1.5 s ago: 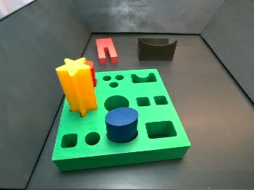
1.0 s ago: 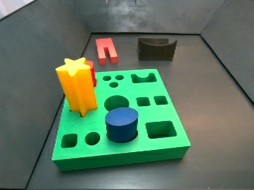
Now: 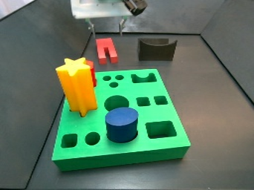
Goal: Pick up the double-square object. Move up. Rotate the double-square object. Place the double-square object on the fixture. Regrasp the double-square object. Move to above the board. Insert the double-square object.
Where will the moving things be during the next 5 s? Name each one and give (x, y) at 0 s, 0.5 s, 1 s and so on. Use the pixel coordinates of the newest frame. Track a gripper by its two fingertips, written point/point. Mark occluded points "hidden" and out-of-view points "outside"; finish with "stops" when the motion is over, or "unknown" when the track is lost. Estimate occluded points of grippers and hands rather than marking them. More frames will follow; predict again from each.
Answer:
red double-square block: (106, 50) (107, 50) (107, 50) (105, 50) (106, 50) (106, 45) (106, 39) (112, 25) (112, 21) stops
gripper: (120, 36)/(97, 38) (117, 45)/(95, 47) (116, 51)/(94, 53) (110, 52)/(100, 53) (110, 52)/(101, 53) (112, 51)/(102, 52) (112, 42)/(102, 43) (118, 27)/(108, 29) (119, 24)/(108, 24) (118, 25)/(109, 24) (117, 26)/(109, 23)

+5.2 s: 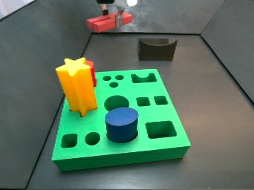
red double-square block: (110, 22) (110, 21) (111, 21) (110, 21) (111, 21) (112, 21) (112, 24) (112, 29) (112, 34) (112, 41) (112, 46)
gripper: (117, 26)/(110, 23) (115, 26)/(111, 23) (114, 26)/(113, 23) (112, 26)/(115, 23) (110, 26)/(116, 23) (109, 26)/(118, 23) (108, 25)/(118, 24) (108, 25)/(119, 24) (108, 34)/(118, 33) (109, 44)/(118, 44) (104, 49)/(124, 48)

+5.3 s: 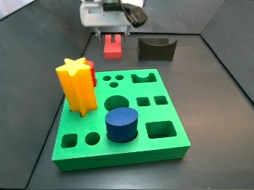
gripper: (104, 44)/(125, 43) (103, 31)/(125, 30) (102, 26)/(124, 24) (103, 29)/(122, 24) (105, 31)/(120, 23) (109, 31)/(117, 23) (113, 32)/(113, 23) (117, 31)/(109, 23) (121, 30)/(106, 24) (123, 29)/(103, 25) (124, 27)/(102, 27)

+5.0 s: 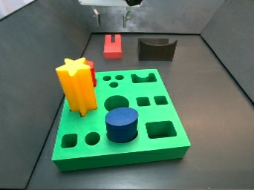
red double-square block: (113, 47) (113, 47) (113, 47) (113, 47) (113, 44) (112, 33) (112, 21) (110, 5) (113, 2) (128, 8) (143, 10)
gripper: (124, 27)/(102, 27) (124, 30)/(101, 30) (123, 41)/(102, 41) (124, 49)/(103, 48) (119, 47)/(109, 46) (119, 36)/(109, 36) (119, 24)/(109, 24) (118, 8)/(107, 8) (122, 3)/(111, 4) (137, 12)/(124, 12) (151, 16)/(138, 17)

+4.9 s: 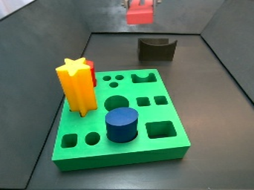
red double-square block: (140, 11) (153, 6) (160, 2) (160, 1) (159, 2) (159, 15) (159, 35) (159, 40) (158, 42) stops
gripper: (148, 15)/(135, 16) (161, 13)/(148, 14) (168, 5)/(155, 7) (168, 5)/(156, 6) (169, 5)/(156, 6) (166, 20)/(154, 20) (164, 40)/(153, 39) (165, 43)/(154, 42) (173, 38)/(148, 37) (177, 18)/(151, 18) (186, 2)/(156, 0)

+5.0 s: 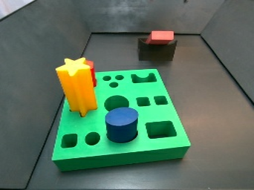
red double-square block: (158, 42) (158, 42) (158, 42) (158, 42) (158, 42) (158, 42) (158, 42) (158, 42) (158, 41) (158, 37) (162, 24)
gripper: (186, 2)/(156, 0) outside outside outside outside outside outside (178, 11)/(150, 10) (174, 32)/(149, 33) (168, 36)/(156, 37) (172, 20)/(160, 19)

